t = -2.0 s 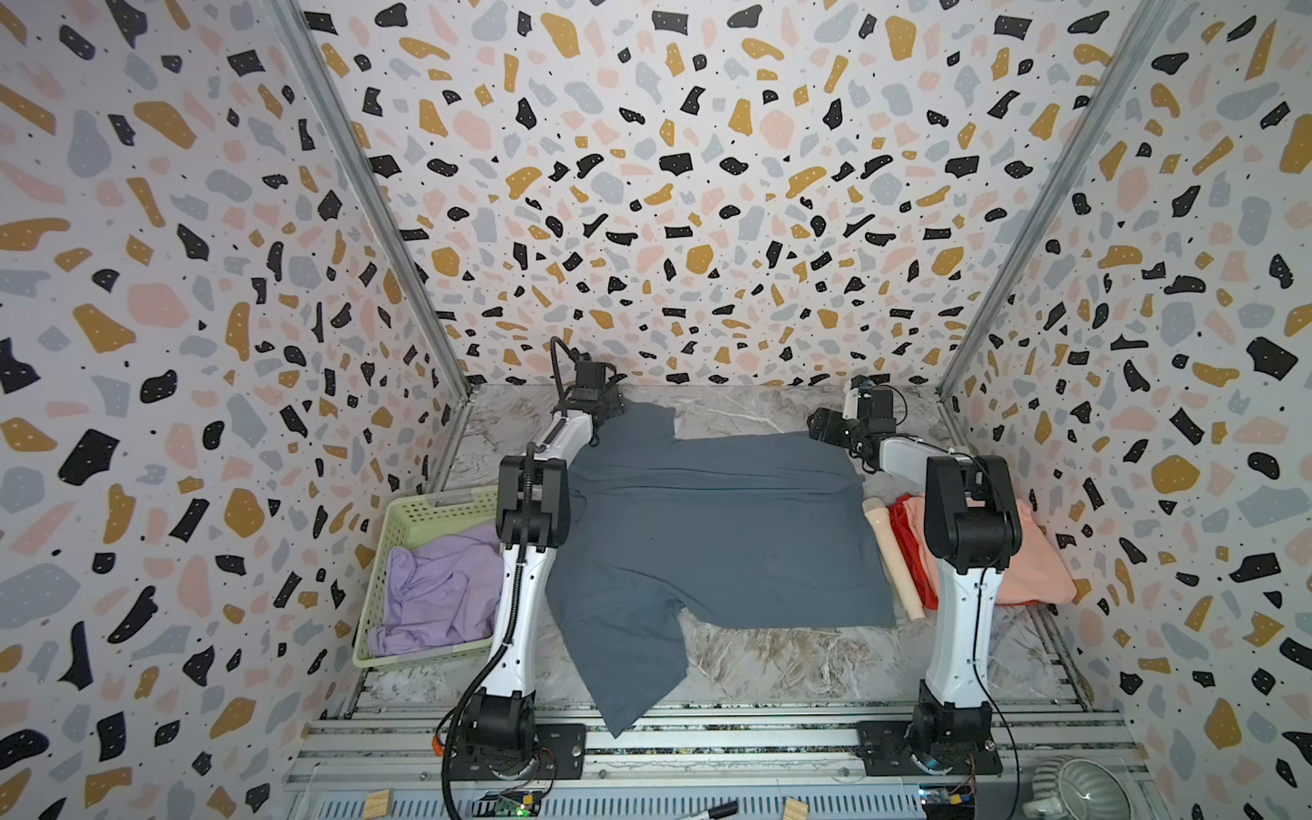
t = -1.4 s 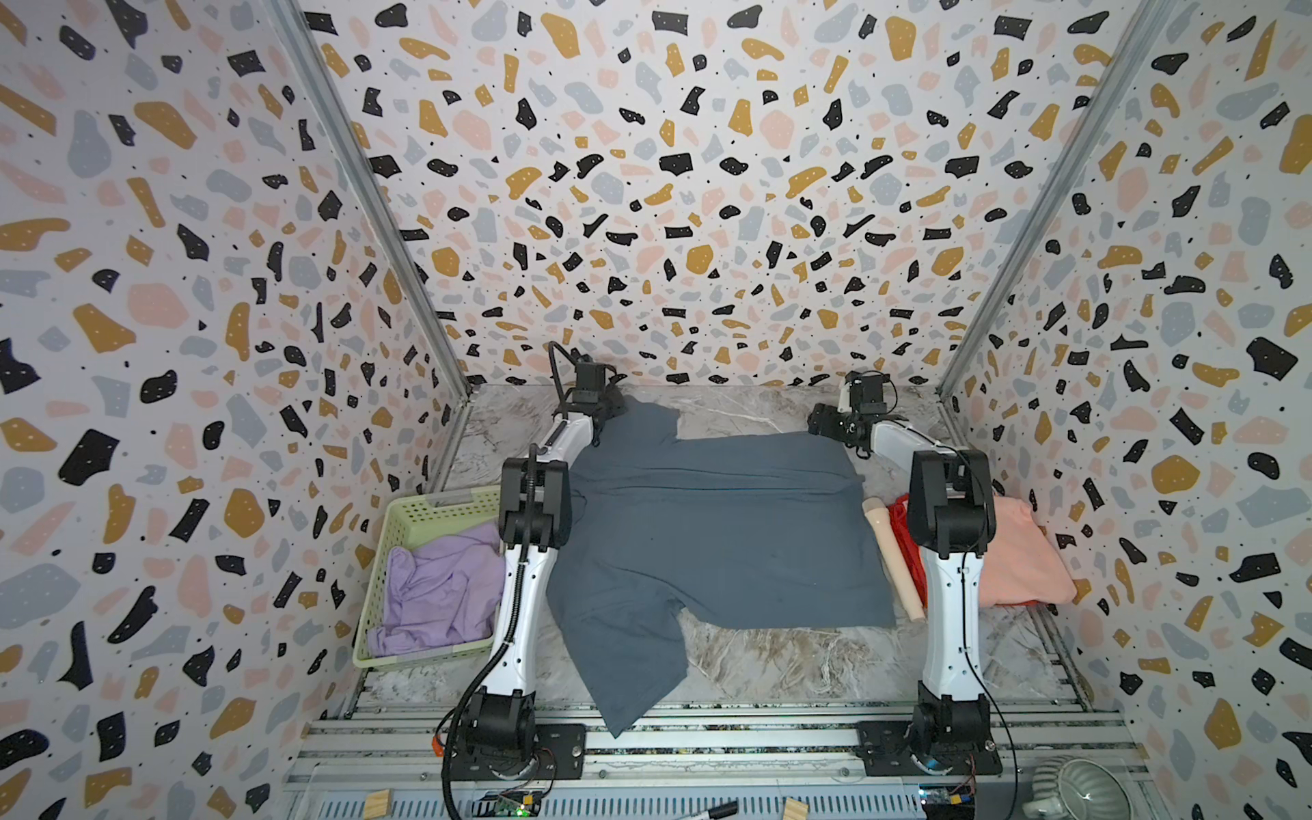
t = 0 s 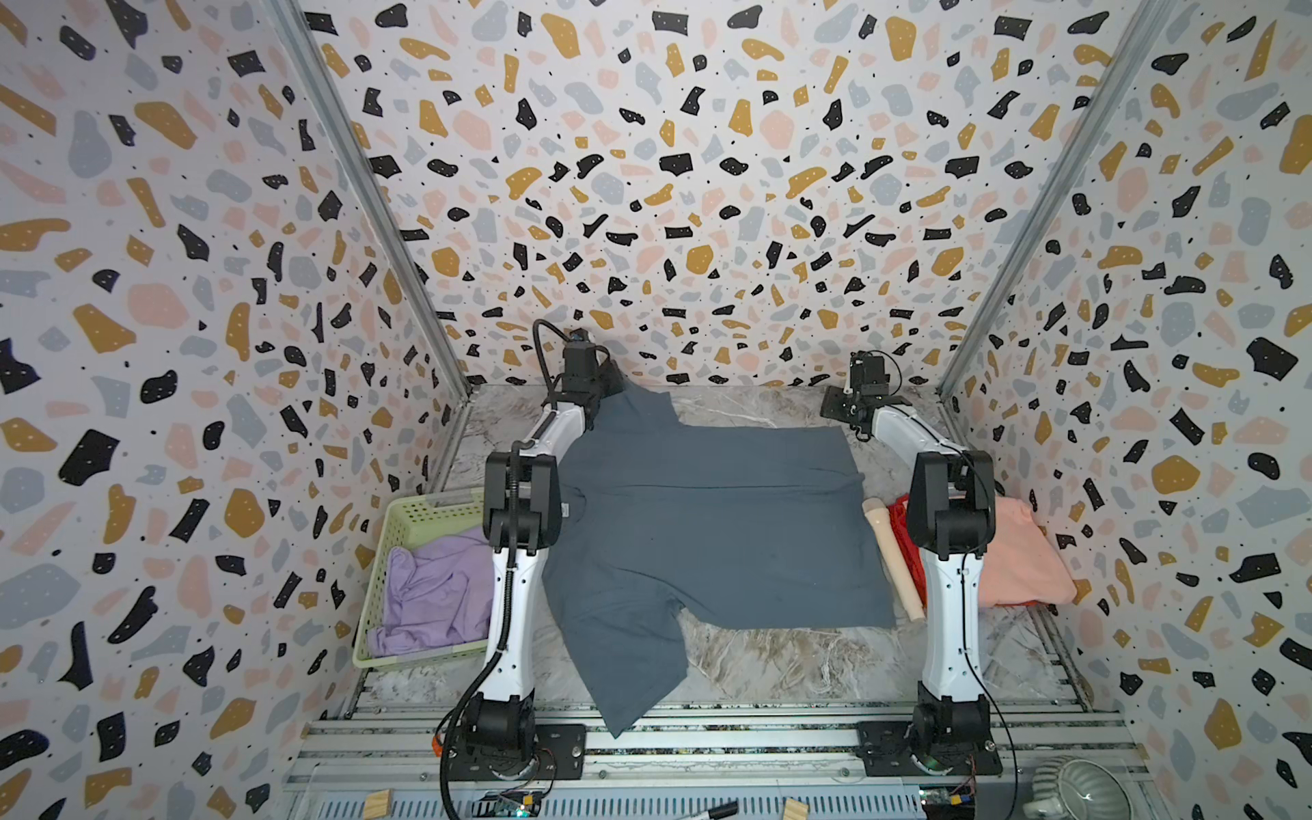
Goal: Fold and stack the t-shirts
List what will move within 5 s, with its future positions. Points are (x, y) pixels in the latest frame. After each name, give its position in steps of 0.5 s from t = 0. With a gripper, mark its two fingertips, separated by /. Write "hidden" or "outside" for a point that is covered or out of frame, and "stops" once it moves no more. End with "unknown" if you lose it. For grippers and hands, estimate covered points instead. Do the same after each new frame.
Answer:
robot's left gripper: (615, 371)/(616, 371) (616, 371)/(616, 371) (616, 365)/(617, 364) (613, 364)/(613, 364) (607, 360)/(608, 360) (575, 435)/(584, 432) (547, 479)/(575, 468) (621, 464)/(643, 459) (637, 466)/(653, 464) (633, 465)/(645, 464) (637, 464)/(638, 464)
robot's right gripper: (828, 399)/(853, 405) (830, 418)/(854, 424) (831, 424)/(832, 424) (840, 411)/(840, 411) (846, 405)/(846, 405) (867, 437)/(874, 438) (853, 436)/(881, 444) (808, 466)/(831, 473) (808, 459)/(831, 466) stops

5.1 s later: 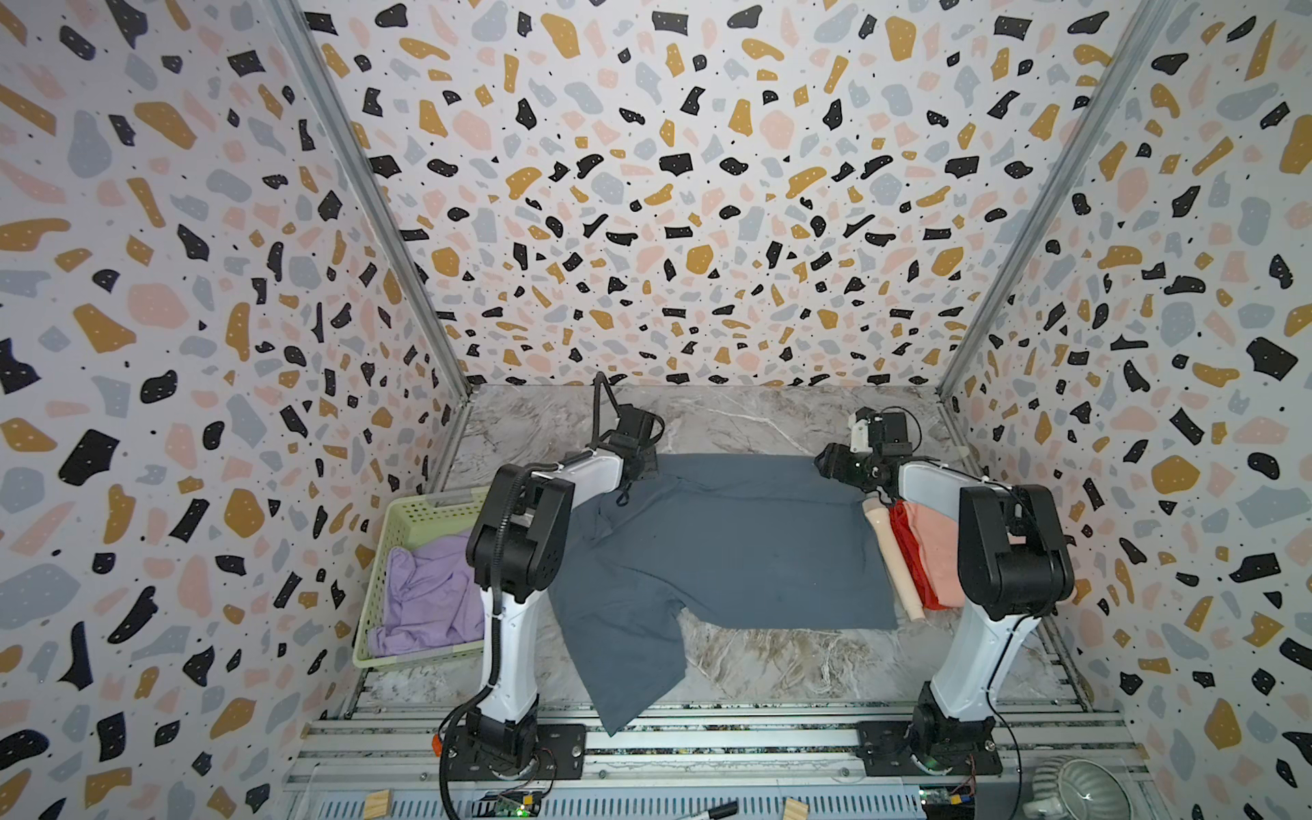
grey-blue t-shirt: (695, 560) (695, 560) (695, 560) (695, 560) (695, 559) (692, 544) (683, 496) stops
robot's left gripper: (637, 463)/(637, 463) (651, 492)/(662, 492) (610, 494)/(632, 491) (627, 531)/(646, 528) (621, 501)/(645, 497) (600, 490)/(623, 481) (591, 442)/(610, 433) (580, 457)/(606, 448) (560, 580)/(606, 560) (566, 635)/(606, 613) (564, 637)/(591, 619)
robot's right gripper: (818, 458)/(841, 465) (828, 459)/(851, 468) (824, 460)/(846, 468) (814, 464)/(836, 473) (823, 467)/(846, 476) (804, 461)/(825, 470) (789, 423)/(807, 431) (811, 423)/(837, 430) (822, 531)/(858, 541) (827, 549)/(863, 562) (828, 553)/(862, 565)

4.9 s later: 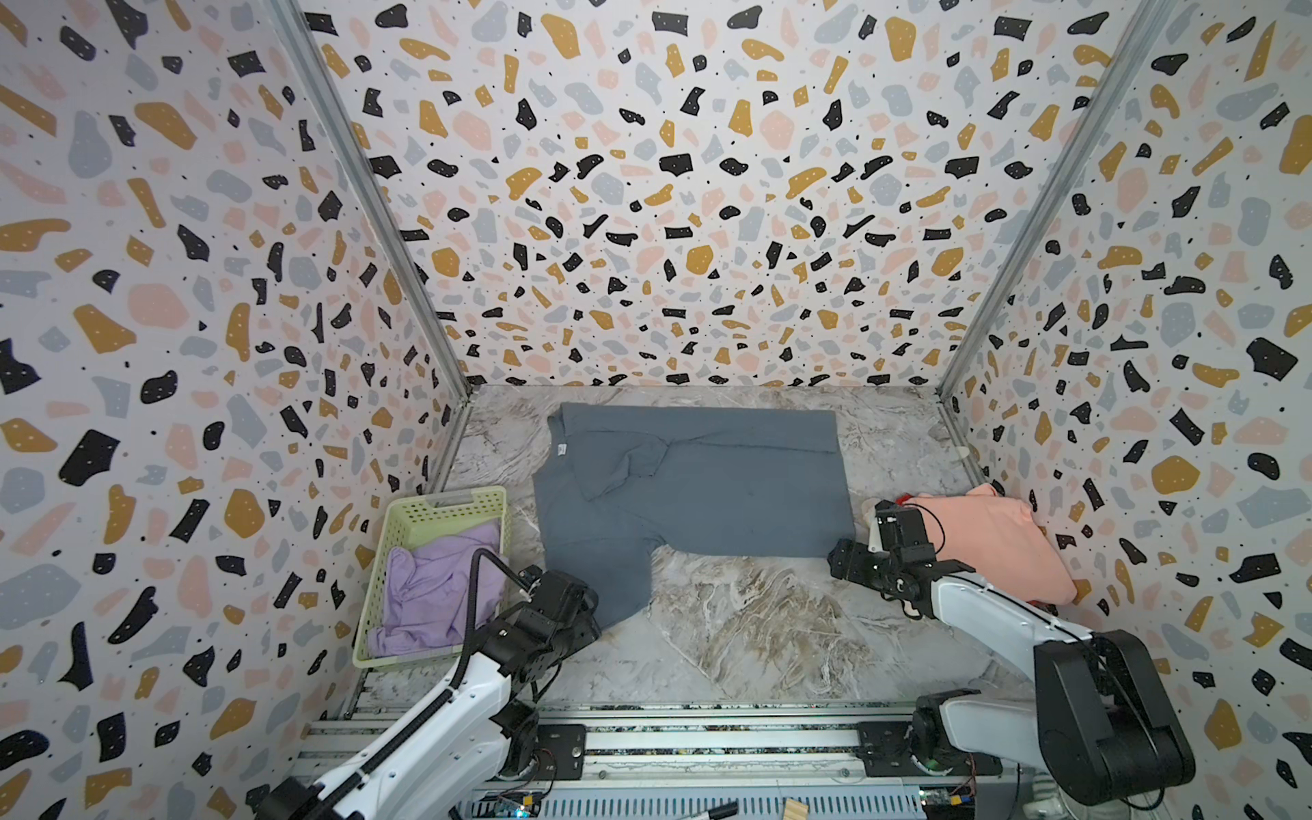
grey-blue t-shirt: (683, 496) (683, 496) (685, 500) (691, 493) (697, 471) (701, 465) (703, 460) (705, 459) (705, 459) (713, 462) (704, 498)
robot's left gripper: (557, 642)/(591, 622) (582, 623)/(583, 623) (572, 623)/(573, 622) (592, 542)/(593, 541) (586, 411)/(587, 411) (600, 412)/(601, 412) (587, 404)/(588, 404) (570, 407)/(594, 397) (619, 452)/(643, 442) (617, 460)/(639, 449) (639, 424)/(660, 417)
robot's right gripper: (828, 553)/(864, 566) (837, 552)/(841, 553) (850, 553)/(850, 553) (843, 529)/(843, 529) (843, 483)/(843, 483) (835, 461)/(835, 461) (844, 455)/(846, 456) (851, 432)/(870, 445) (806, 411)/(826, 419) (802, 437)/(820, 446) (719, 558)/(738, 561)

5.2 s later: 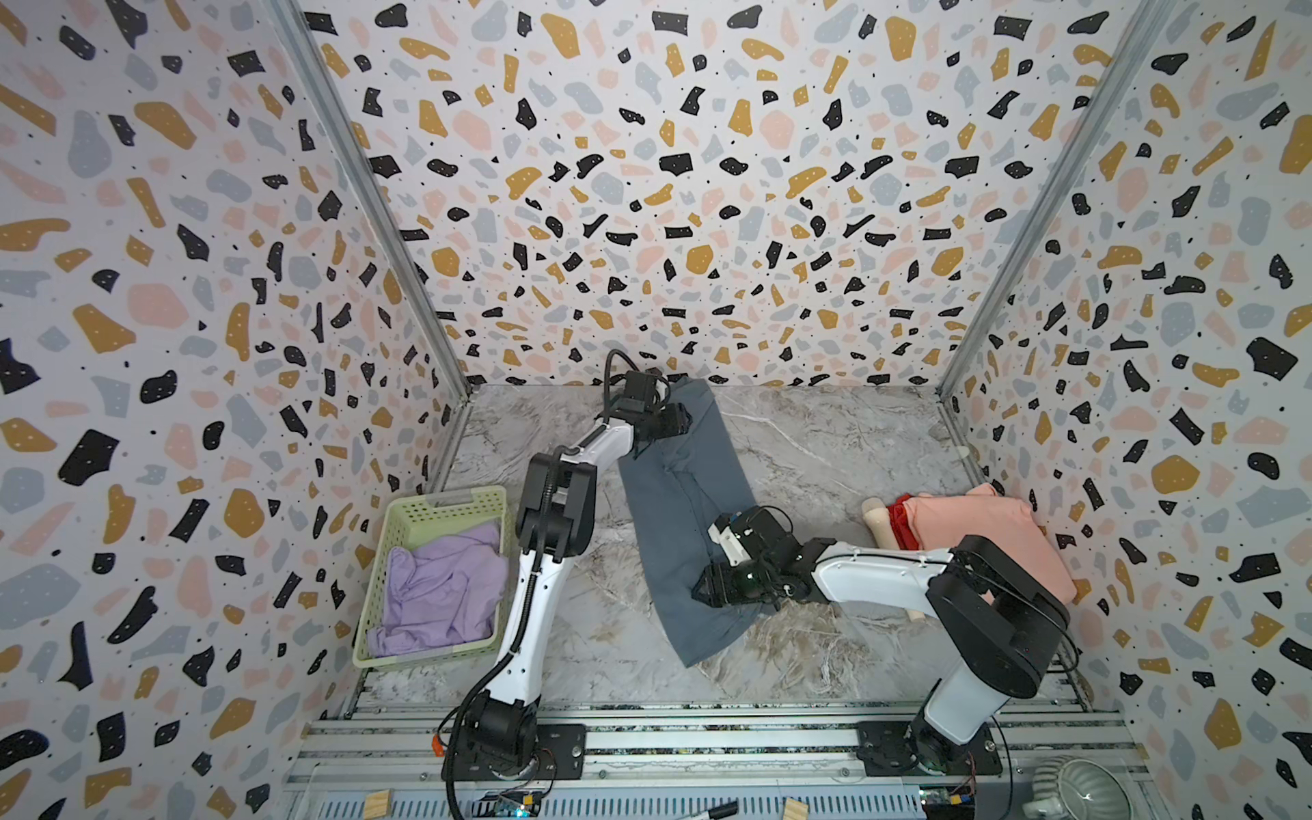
grey-blue t-shirt: (695, 523) (693, 523) (702, 529) (707, 533) (707, 533) (707, 533) (707, 533) (707, 534) (707, 534) (707, 496) (705, 486)
robot's left gripper: (671, 423)/(692, 419) (650, 431)/(674, 427) (679, 441)/(702, 438) (686, 442)/(710, 438) (657, 483)/(697, 480) (627, 607)/(665, 601) (637, 654)/(657, 649) (656, 665)/(657, 665) (678, 634)/(679, 634) (671, 517)/(672, 517) (665, 488)/(666, 488)
robot's right gripper: (691, 590)/(715, 589) (702, 583)/(727, 581) (696, 639)/(721, 632) (711, 638)/(737, 627) (755, 605)/(784, 601) (766, 654)/(792, 654) (757, 665)/(772, 666) (764, 667)/(765, 667) (754, 614)/(754, 614) (757, 515)/(758, 515) (755, 484)/(756, 484)

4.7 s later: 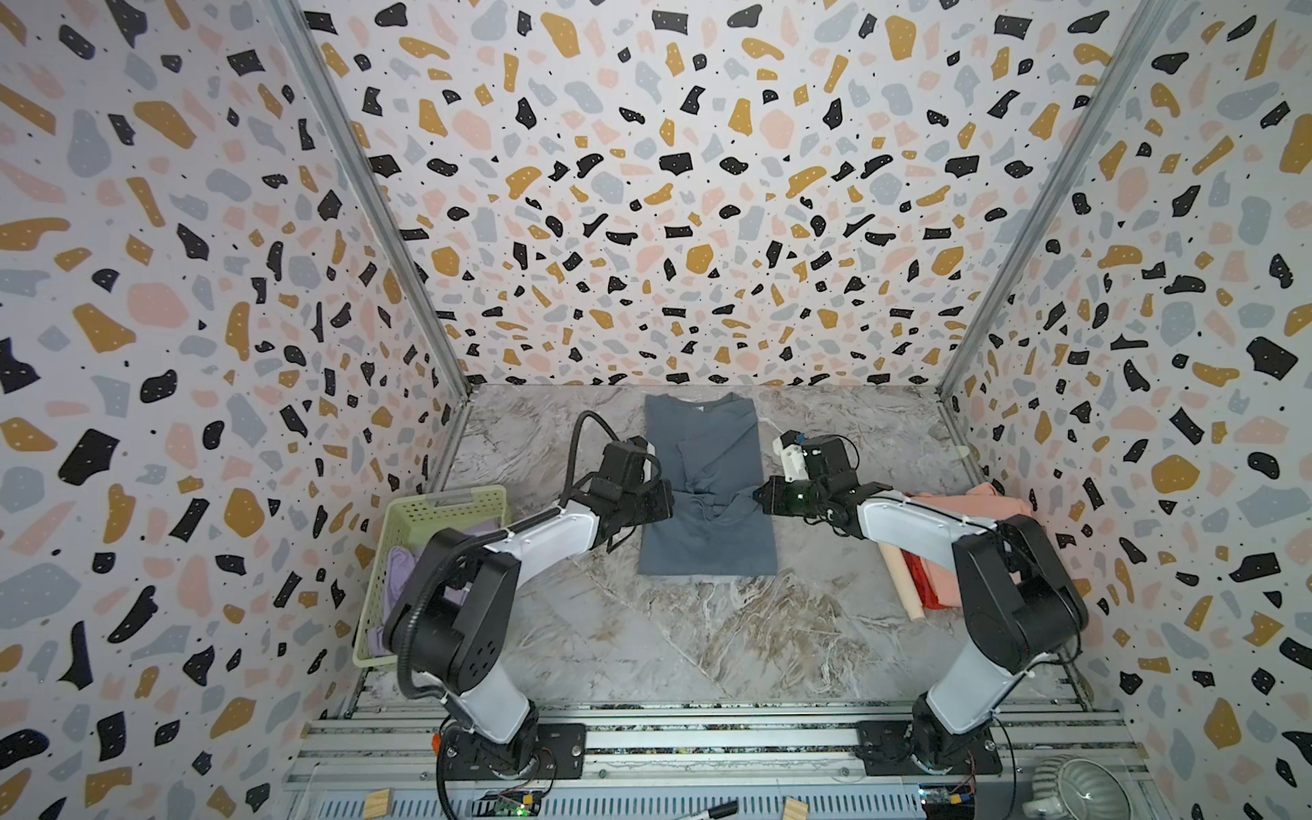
grey-blue t-shirt: (705, 490) (705, 484) (705, 484) (705, 484) (705, 484) (709, 506) (713, 528) (715, 522) (715, 498) (717, 486) (718, 486)
robot's left gripper: (670, 501)/(671, 501) (651, 478)/(665, 474) (628, 479)/(656, 470) (625, 579)/(651, 570) (650, 565)/(654, 562) (655, 569)/(656, 569) (672, 600)/(673, 600) (663, 509)/(664, 509) (665, 460)/(665, 460) (654, 460)/(663, 454) (647, 466)/(665, 459)
robot's right gripper: (754, 494)/(754, 494) (749, 469)/(764, 473) (769, 487)/(788, 491) (762, 573)/(783, 582) (755, 557)/(758, 558) (763, 562)/(763, 562) (772, 598)/(772, 598) (764, 507)/(764, 507) (753, 457)/(753, 457) (749, 443)/(764, 448) (766, 447)/(786, 451)

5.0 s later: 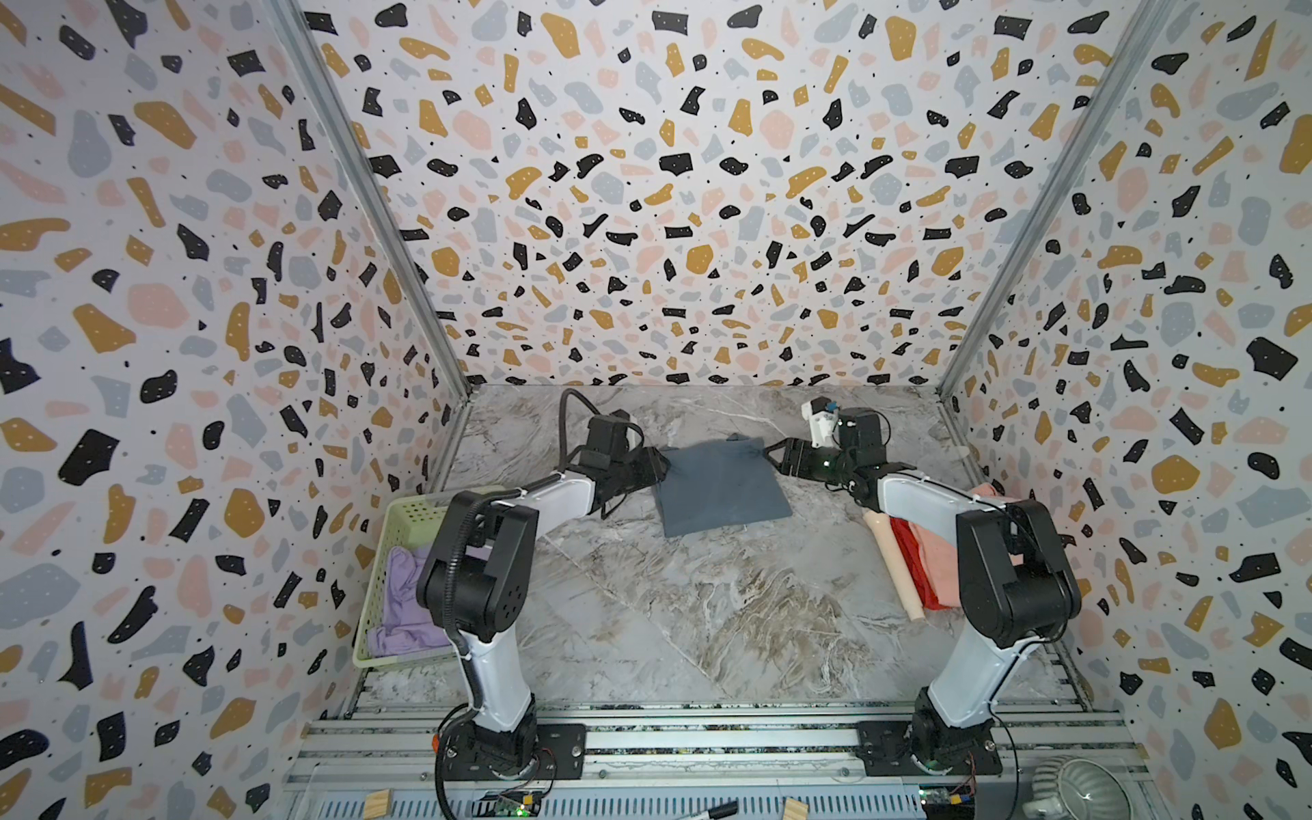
grey-blue t-shirt: (718, 486) (715, 486) (722, 487) (740, 490) (758, 493) (765, 501) (761, 504) (786, 471) (877, 457) (913, 458) (930, 457)
robot's left gripper: (651, 471)/(669, 464) (654, 514)/(676, 506) (691, 514)/(694, 512) (755, 487)/(756, 486) (753, 498)/(753, 497) (754, 527)/(754, 527) (743, 549)/(753, 538) (702, 546)/(732, 542) stops
robot's right gripper: (764, 453)/(783, 457) (736, 494)/(767, 498) (766, 512)/(791, 532) (772, 502)/(781, 530) (786, 505)/(788, 534) (781, 501)/(781, 526) (779, 516)/(780, 518) (808, 471)/(810, 472) (912, 453)/(915, 455) (950, 460)/(952, 462) (967, 429)/(969, 431)

